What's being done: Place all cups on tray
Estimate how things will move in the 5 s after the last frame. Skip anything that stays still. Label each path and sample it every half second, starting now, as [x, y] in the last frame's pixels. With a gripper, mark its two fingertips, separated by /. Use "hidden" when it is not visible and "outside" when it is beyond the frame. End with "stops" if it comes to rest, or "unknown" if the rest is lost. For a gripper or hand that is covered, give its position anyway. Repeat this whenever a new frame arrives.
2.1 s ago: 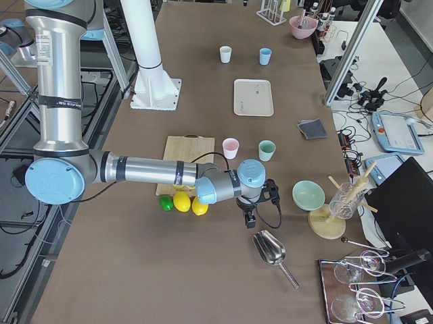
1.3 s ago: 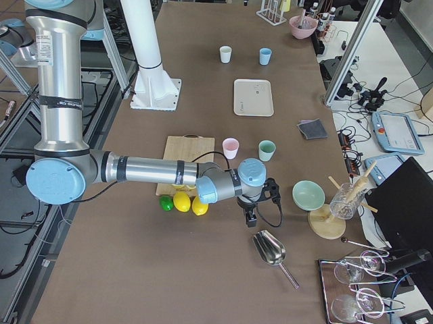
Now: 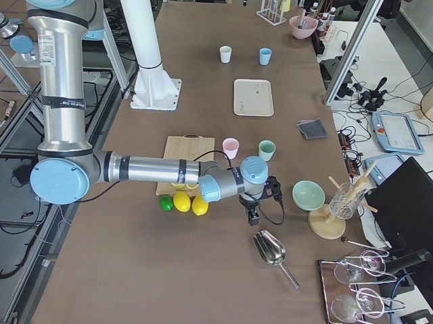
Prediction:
pink cup: [231, 148] [231, 148] [231, 148] [231, 148] [231, 148] [231, 148] [231, 148] [230, 147] [230, 147] [236, 132] [243, 114]
robot's left gripper: outside/[245, 2] outside outside outside outside outside outside/[245, 2] outside/[245, 2] [248, 0]/[246, 5] [244, 15]/[243, 20] [236, 28]/[234, 33]
robot's right gripper: [244, 200]/[250, 221] [250, 198]/[255, 221] [254, 191]/[258, 215] [254, 189]/[256, 213] [250, 165]/[255, 186] [242, 140]/[245, 158] [235, 141]/[238, 157] [234, 146]/[237, 160] [233, 150]/[233, 154] [242, 131]/[242, 132] [255, 110]/[255, 110]

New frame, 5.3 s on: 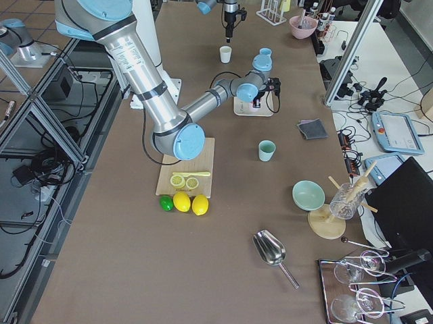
green cup: [267, 151] [267, 151] [267, 151] [267, 151] [267, 151] [267, 151] [267, 151] [267, 151] [270, 132] [273, 113] [269, 109]
cream cup: [225, 54] [226, 54] [227, 54] [227, 54] [234, 61] [242, 70] [249, 77] stops
robot's left gripper: [231, 34]/[228, 40] [228, 39]/[225, 45] [227, 44]/[225, 49] [228, 48]/[228, 48] [239, 53]/[239, 53] [249, 65]/[249, 65] [250, 70]/[250, 71] [256, 62]/[255, 68] [266, 42]/[264, 49] [272, 31]/[269, 39] [272, 33]/[270, 40]
robot's right gripper: [254, 106]/[255, 107] [249, 104]/[249, 105] [254, 92]/[255, 104] [266, 95]/[266, 111] [280, 130]/[282, 148] [276, 145]/[279, 163] [265, 147]/[268, 163] [266, 151]/[267, 159] [276, 136]/[276, 137] [273, 110]/[273, 110] [264, 100]/[264, 101]

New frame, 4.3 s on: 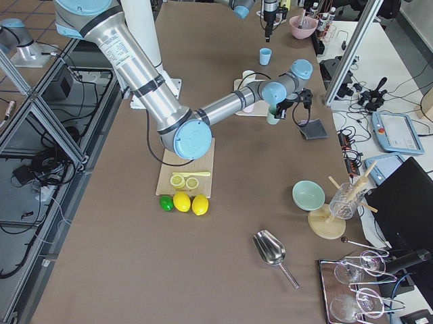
green cup: [274, 114] [270, 110] [266, 106] [264, 103] hidden hidden hidden [264, 103] stops
blue cup: [265, 56] [265, 56] [265, 56] [265, 58] [266, 63] [265, 69] [261, 82] stops
robot's left gripper: [271, 32]/[268, 40] [272, 32]/[270, 39] [269, 38]/[266, 46] [265, 45]/[263, 50] [268, 50]/[268, 50] [266, 63]/[266, 63] [263, 72]/[263, 73] [267, 57]/[266, 64] [268, 31]/[265, 38] [265, 8]/[260, 14] outside/[254, 6]
robot's right gripper: [276, 117]/[276, 118] [265, 100]/[265, 101] [264, 99]/[264, 102] [272, 86]/[272, 99] [274, 96]/[273, 111] [272, 116]/[273, 132] [272, 125]/[273, 141] [274, 130]/[274, 146] [275, 145]/[277, 163] [272, 171]/[277, 191] [265, 185]/[271, 206]

